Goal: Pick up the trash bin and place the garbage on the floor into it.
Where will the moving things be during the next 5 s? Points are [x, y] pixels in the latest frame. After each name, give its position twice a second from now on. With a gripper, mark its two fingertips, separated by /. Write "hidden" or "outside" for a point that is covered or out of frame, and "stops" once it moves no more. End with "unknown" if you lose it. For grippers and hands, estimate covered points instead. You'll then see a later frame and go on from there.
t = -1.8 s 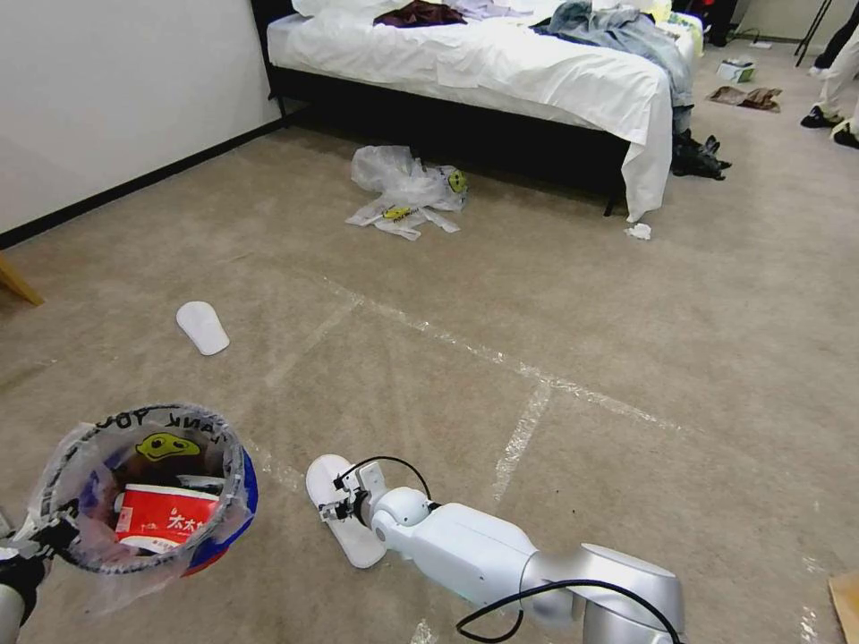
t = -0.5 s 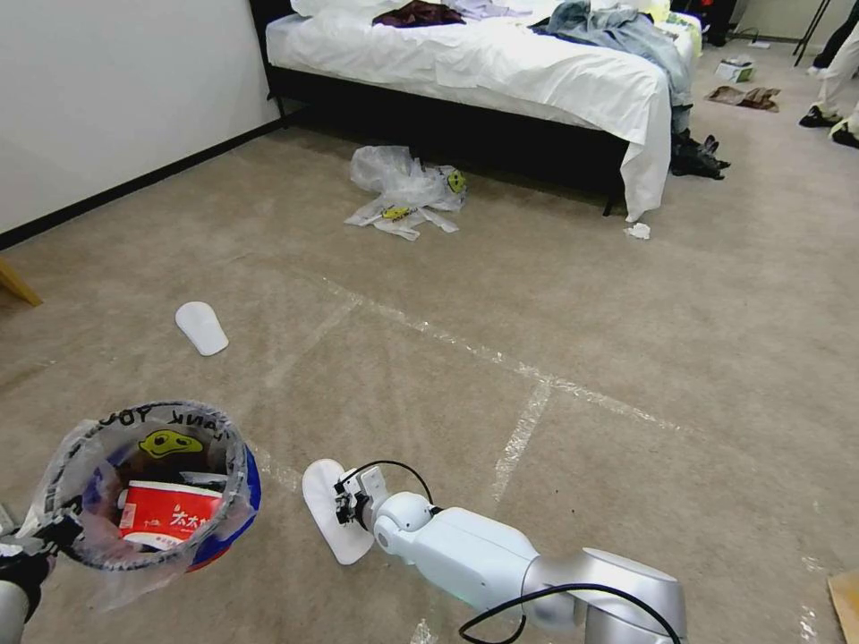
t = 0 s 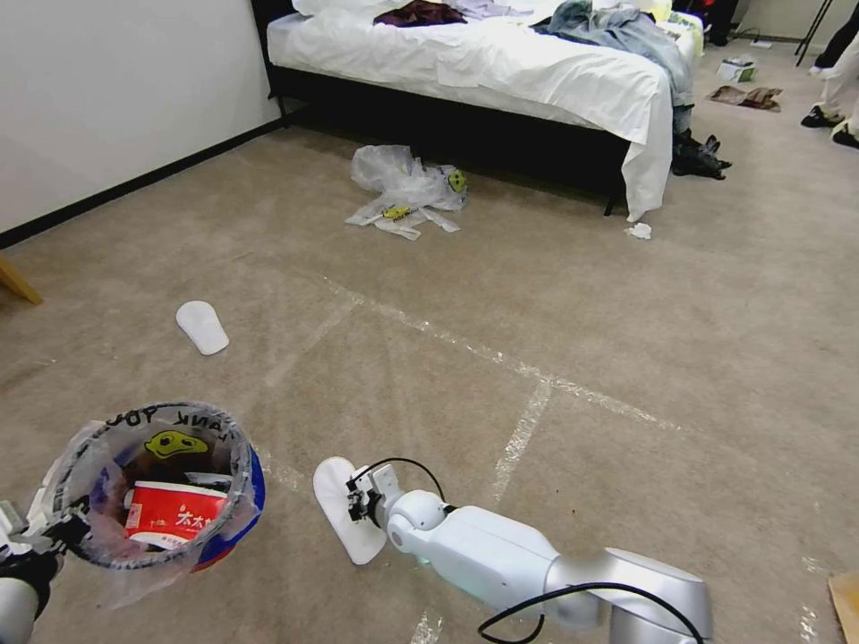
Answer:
white slipper: [349, 510] [354, 457] [331, 376] [235, 299] [157, 325] [169, 388] [177, 420] [182, 437] [187, 448] [191, 459] [188, 469]
blue trash bin with plastic liner: [157, 488] [168, 484] [178, 482] [190, 481] [202, 479] [211, 479] [217, 479] [220, 478] [217, 482] [215, 486] [213, 489]
robot's left gripper: [84, 500]/[85, 499] [95, 493]/[96, 492] [103, 490]/[104, 489] [124, 487]/[125, 486] [136, 483]/[137, 483] [145, 481]/[146, 480] stops
robot's right gripper: [352, 493]/[352, 493] [361, 455]/[361, 455] [351, 355]/[351, 355] [234, 256]/[233, 256] [164, 313]/[164, 314] [178, 375]/[178, 375] [187, 405]/[186, 405] [188, 425]/[188, 425] [191, 444]/[191, 444] [198, 450]/[198, 450] [200, 449]/[196, 455]

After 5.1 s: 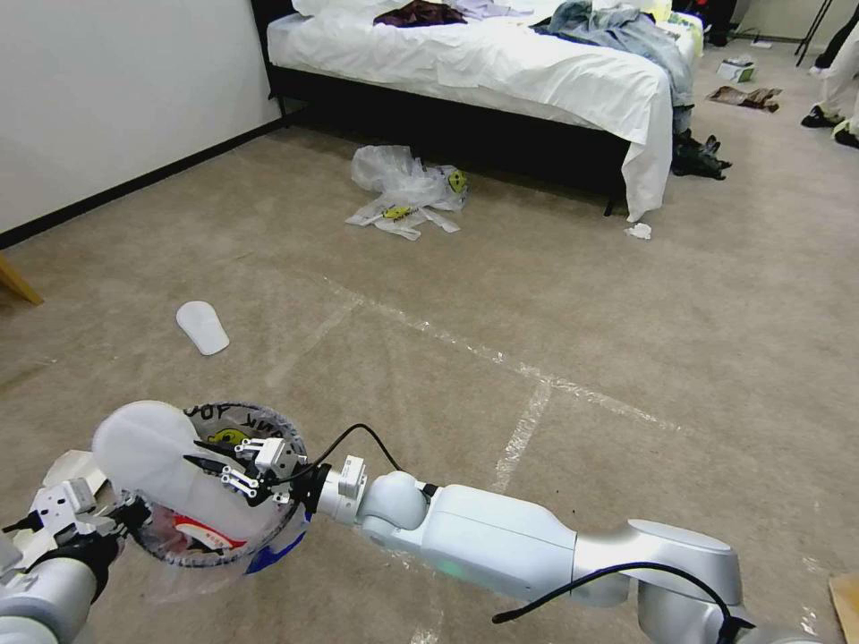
white slipper: [181, 470] [185, 449] [197, 462] [197, 460] [196, 460] [189, 459] [184, 457] [184, 459] [185, 459] [173, 457] [170, 460]
blue trash bin with plastic liner: [213, 488] [212, 486] [212, 480] [213, 478] [209, 478] [204, 478] [199, 476] [199, 476] [200, 476] [195, 475] [190, 476]
robot's left gripper: [150, 481]/[151, 481] [149, 482]/[150, 481] [148, 480]/[149, 479] [148, 480]/[149, 479] [145, 480]/[146, 479] [138, 480]/[139, 479] [131, 479]/[132, 478] [131, 478]/[132, 478] [131, 479]/[132, 479] [122, 480]/[123, 479] [122, 480]/[123, 479]
robot's right gripper: [201, 444]/[193, 456] [210, 425]/[178, 473] [223, 410]/[181, 474] [223, 394]/[179, 456] [225, 323]/[173, 380] [281, 254]/[227, 295] [471, 166]/[420, 177] [680, 159]/[615, 161] [731, 247]/[662, 240] [715, 264]/[648, 256] [698, 269]/[633, 262]

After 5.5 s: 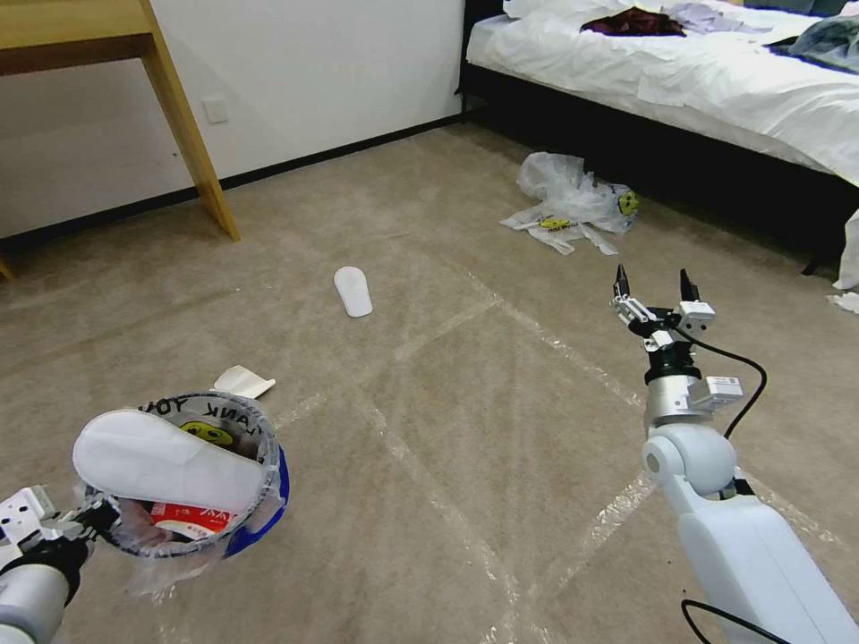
white slipper: [168, 462] [155, 464] [141, 469] [128, 476] [119, 478] stops
blue trash bin with plastic liner: [185, 478] [174, 481] [161, 486] [147, 492] [139, 495] [137, 493] [138, 492] stops
robot's left gripper: [115, 485]/[116, 484] [103, 489]/[104, 488] [78, 500]/[79, 500] [72, 503]/[73, 503] [60, 505]/[61, 505] [60, 505]/[61, 504] [61, 504]/[62, 503] [62, 500]/[63, 499] stops
robot's right gripper: [686, 273]/[624, 267] [681, 275]/[619, 269] [674, 277]/[613, 272] [676, 277]/[614, 273] [669, 279]/[608, 275] [667, 281]/[606, 277] [664, 281]/[603, 277] [660, 281]/[600, 277] stops

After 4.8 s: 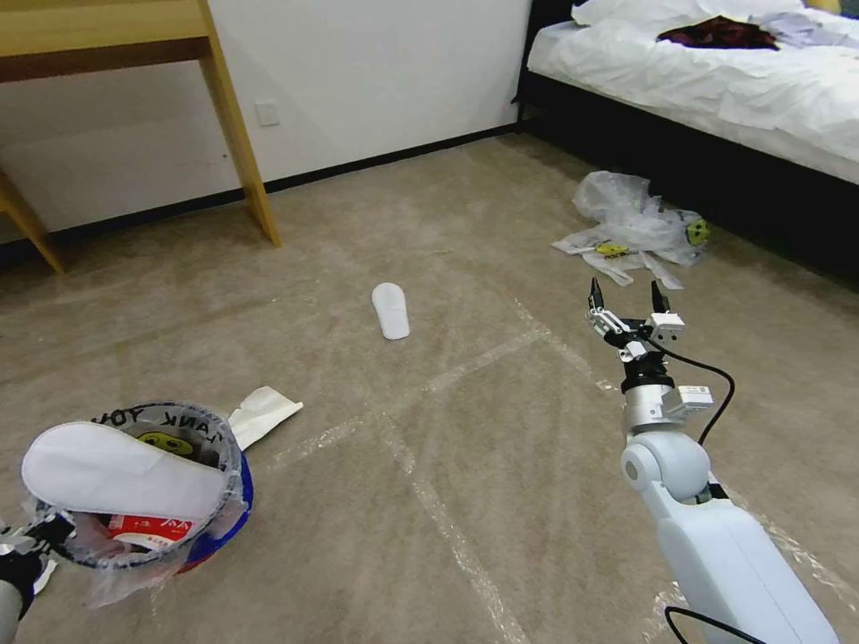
white slipper: [122, 472] [117, 472] [118, 474] [116, 474] [115, 475] [112, 475] [110, 476] [108, 476] [110, 476] [107, 477] [101, 478]
blue trash bin with plastic liner: [144, 488] [140, 488] [140, 488] [138, 489] [136, 489] [134, 490] [131, 492] [129, 492] [131, 492] [128, 493] [121, 495]
robot's left gripper: [67, 499]/[68, 499] [64, 500]/[65, 499] [64, 500]/[65, 500] [64, 502]/[65, 501] [61, 502]/[62, 501] [57, 502]/[58, 501] [51, 503]/[52, 502] [52, 505]/[53, 504] [54, 504]/[55, 503] [52, 504]/[53, 503] [44, 507]/[45, 507]

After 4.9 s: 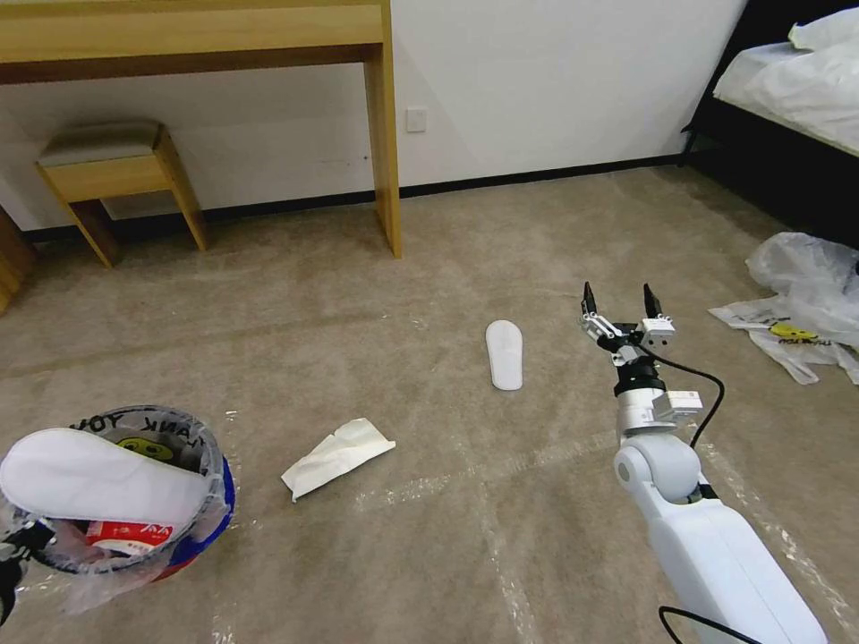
white slipper: [102, 478] [99, 482] [99, 482] [101, 481] [102, 481] [106, 480] [123, 478] [127, 477] [124, 480] [121, 485] [116, 489]
blue trash bin with plastic liner: [122, 494] [118, 498] [119, 496] [121, 496] [122, 496] [125, 496] [141, 493] [144, 492] [142, 495] [139, 500] [135, 505]
robot's left gripper: [45, 507]/[46, 506] [40, 511]/[41, 510] [42, 510]/[43, 509] [41, 512]/[42, 511] [41, 510]/[42, 509] [46, 508]/[47, 508] [67, 506]/[68, 506] [66, 504]/[67, 504] [66, 508]/[67, 507] [71, 510]/[72, 510] [65, 517]/[66, 516]
robot's right gripper: [649, 287]/[590, 284] [644, 284]/[586, 282] [641, 284]/[583, 284] [637, 285]/[578, 284] [635, 286]/[577, 286] [601, 278]/[543, 289] [468, 305]/[421, 334] [395, 390]/[365, 433] [350, 425]/[342, 481] [346, 442]/[346, 494] [373, 453]/[368, 500]

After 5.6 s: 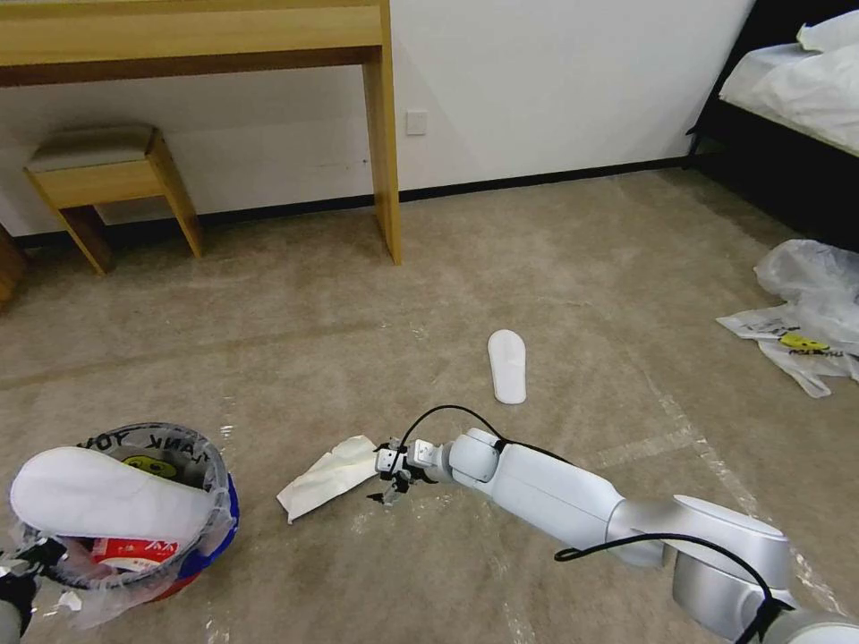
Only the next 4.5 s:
robot's right gripper: [377, 449]/[370, 494] [378, 436]/[369, 481] [364, 424]/[353, 468] [353, 425]/[342, 470] [344, 442]/[332, 488] [351, 453]/[339, 498] [355, 452]/[343, 497] [356, 454]/[343, 497] [360, 457]/[347, 501] [367, 459]/[352, 501]

